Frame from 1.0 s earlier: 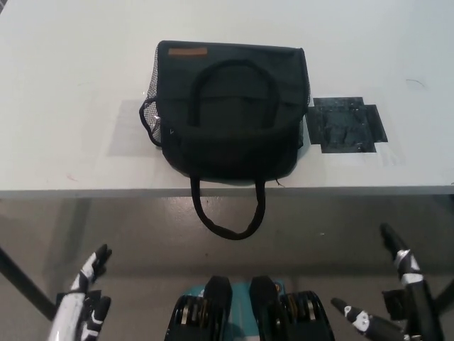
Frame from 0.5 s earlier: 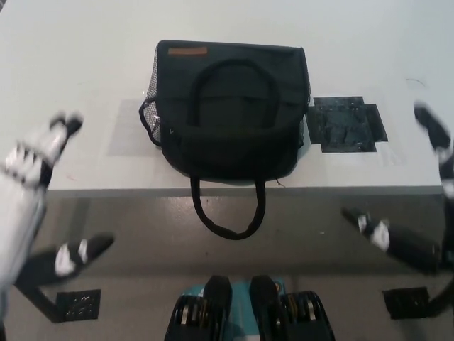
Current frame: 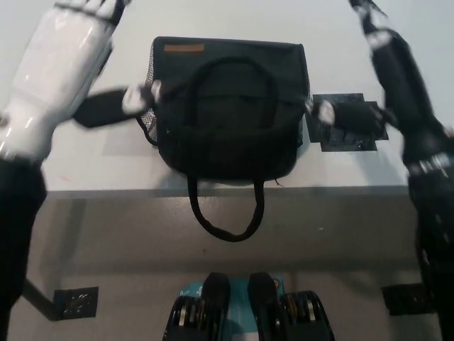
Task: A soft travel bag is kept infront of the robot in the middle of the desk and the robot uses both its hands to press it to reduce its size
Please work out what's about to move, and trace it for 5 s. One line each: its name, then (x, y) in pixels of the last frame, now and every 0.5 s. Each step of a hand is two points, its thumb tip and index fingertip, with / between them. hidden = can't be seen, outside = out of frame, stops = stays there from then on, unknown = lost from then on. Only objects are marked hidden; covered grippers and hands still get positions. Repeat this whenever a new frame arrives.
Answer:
black soft travel bag: (229, 114) (229, 114) (229, 114) (229, 114) (228, 123) (229, 132) (230, 140) (235, 144) (244, 139) (254, 135) (257, 134)
left hand: (182, 86)/(135, 0) (221, 22)/(182, 0) (220, 43)/(187, 2) (224, 65)/(188, 32) (221, 97)/(184, 69) (220, 121)/(184, 93) (219, 136)/(184, 106) (223, 147)/(190, 112) (229, 113)/(191, 83) (231, 28)/(178, 21) (179, 0)/(121, 0)
right hand: (291, 104)/(339, 0) (247, 59)/(279, 0) (233, 75)/(260, 0) (226, 89)/(249, 16) (223, 118)/(255, 62) (226, 143)/(248, 98) (227, 154)/(244, 115) (233, 152)/(258, 109) (243, 111)/(288, 69) (255, 39)/(322, 17) (301, 41)/(387, 0)

